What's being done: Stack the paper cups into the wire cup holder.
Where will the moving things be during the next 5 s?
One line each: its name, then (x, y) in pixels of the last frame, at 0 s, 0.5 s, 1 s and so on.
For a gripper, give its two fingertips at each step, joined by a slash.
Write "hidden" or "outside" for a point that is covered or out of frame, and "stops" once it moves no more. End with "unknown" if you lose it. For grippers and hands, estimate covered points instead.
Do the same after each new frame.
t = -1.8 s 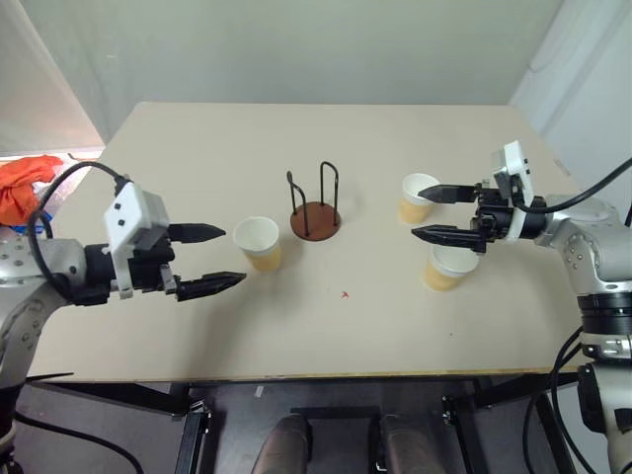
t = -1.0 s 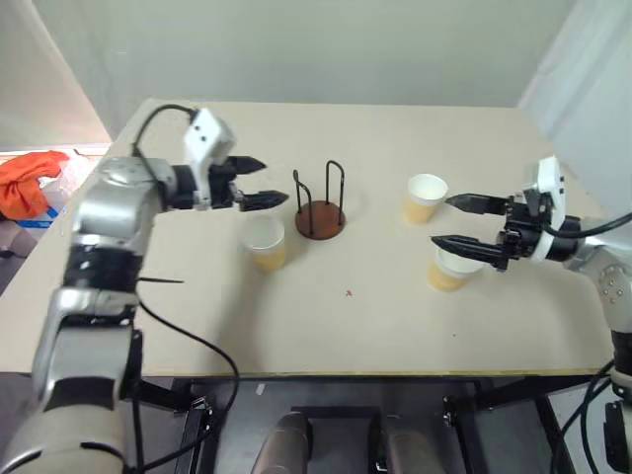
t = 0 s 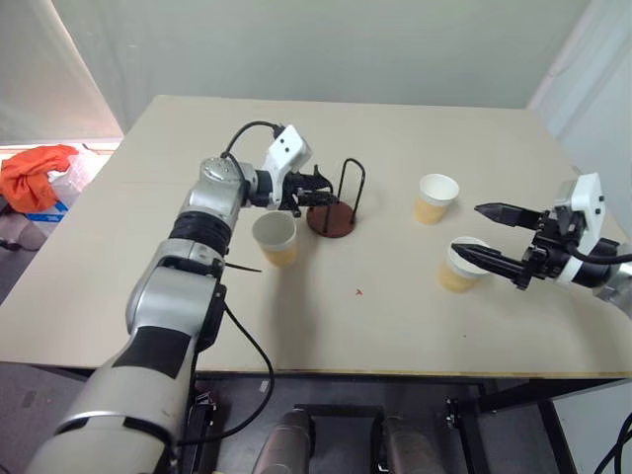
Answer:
wire cup holder with wooden base: (334, 201) (356, 191) (364, 223) (363, 266) (366, 279) (367, 283) (363, 284) (359, 285) stops
yellow and white paper cup: (464, 266) (468, 267) (465, 266) (460, 263) (460, 263) (458, 263) (455, 261) (438, 253) (399, 246) (358, 259) (359, 276)
yellow and white paper cup: (436, 199) (438, 199) (435, 199) (430, 199) (430, 199) (427, 198) (423, 198) (419, 198) stops
yellow and white paper cup: (276, 239) (279, 240) (276, 240) (272, 241) (271, 240) (269, 242) (266, 244) (261, 245) stops
left gripper: (332, 184)/(338, 199) (350, 178)/(354, 186) (354, 213)/(357, 218) (352, 257)/(355, 263) (355, 267)/(357, 286) (326, 230)/(328, 277) (288, 219)/(291, 281) (274, 228)/(279, 292) (270, 226)/(277, 288) (268, 222)/(276, 283) (255, 163)/(277, 218)
right gripper: (474, 207)/(450, 245) (473, 212)/(451, 251) (459, 237)/(445, 282) (445, 261)/(438, 311) (446, 260)/(438, 309) (455, 247)/(448, 293) (455, 248)/(448, 279) (447, 249)/(431, 269) (413, 245)/(401, 266) (370, 251)/(375, 273) (374, 178)/(383, 224)

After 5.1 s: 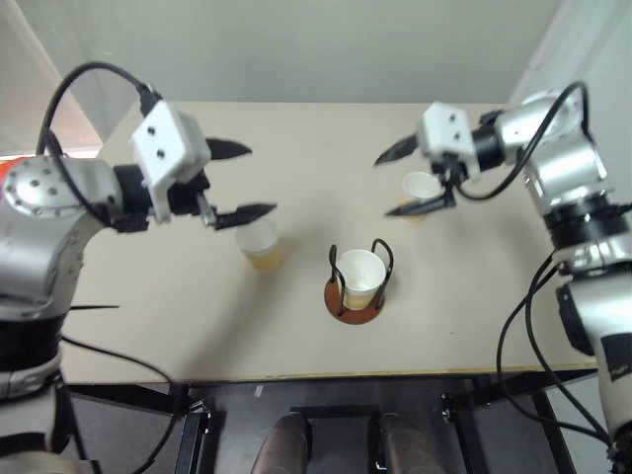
wire cup holder with wooden base: (357, 284) (355, 286) (352, 286) (348, 288) (344, 284) (344, 284) (347, 284) (350, 284) (350, 283) (353, 283) (358, 284)
yellow and white paper cup: (359, 279) (357, 281) (354, 281) (350, 283) (346, 280) (346, 280) (348, 280) (351, 280) (351, 279) (355, 279) (361, 280)
yellow and white paper cup: (419, 197) (416, 197) (406, 175) (375, 140) (359, 221) (349, 255) (349, 270) (352, 273) (352, 271) (356, 272) (362, 273)
yellow and white paper cup: (260, 246) (257, 247) (254, 248) (249, 249) (246, 247) (244, 247) (249, 246) (251, 245) (252, 241) (283, 240) (322, 241)
left gripper: (253, 151)/(278, 205) (253, 159)/(279, 211) (252, 167)/(277, 220) (244, 182)/(261, 240) (241, 212)/(249, 275) (236, 216)/(245, 279) (237, 225)/(238, 279) (246, 231)/(246, 268) (247, 246)/(251, 260) (275, 247)/(278, 259) (310, 245)/(311, 260)
right gripper: (374, 164)/(384, 214) (395, 186)/(395, 214) (405, 178)/(397, 193) (390, 148)/(378, 169) (373, 230)/(369, 246) (362, 260)/(378, 279) (321, 167)/(331, 222) (335, 162)/(333, 218) (366, 178)/(358, 230) (413, 189)/(398, 241) (464, 200)/(441, 252)

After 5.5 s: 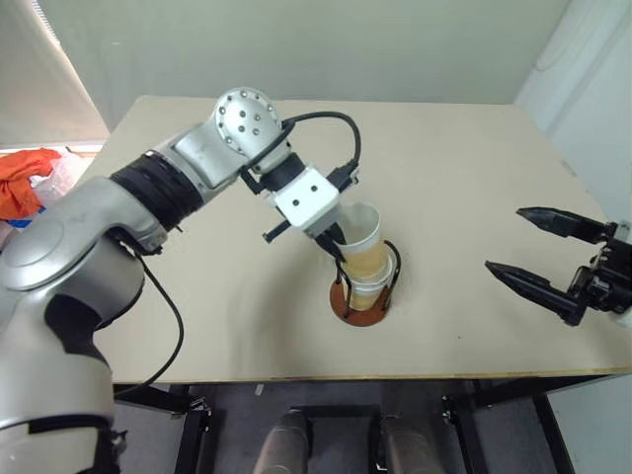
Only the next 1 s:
yellow and white paper cup: (361, 241) (362, 256) (359, 268)
left gripper: (346, 243)/(345, 261) (290, 252)/(288, 274) (208, 264)/(218, 286)
right gripper: (515, 211)/(485, 263) (474, 205)/(453, 252) (428, 197)/(421, 238)

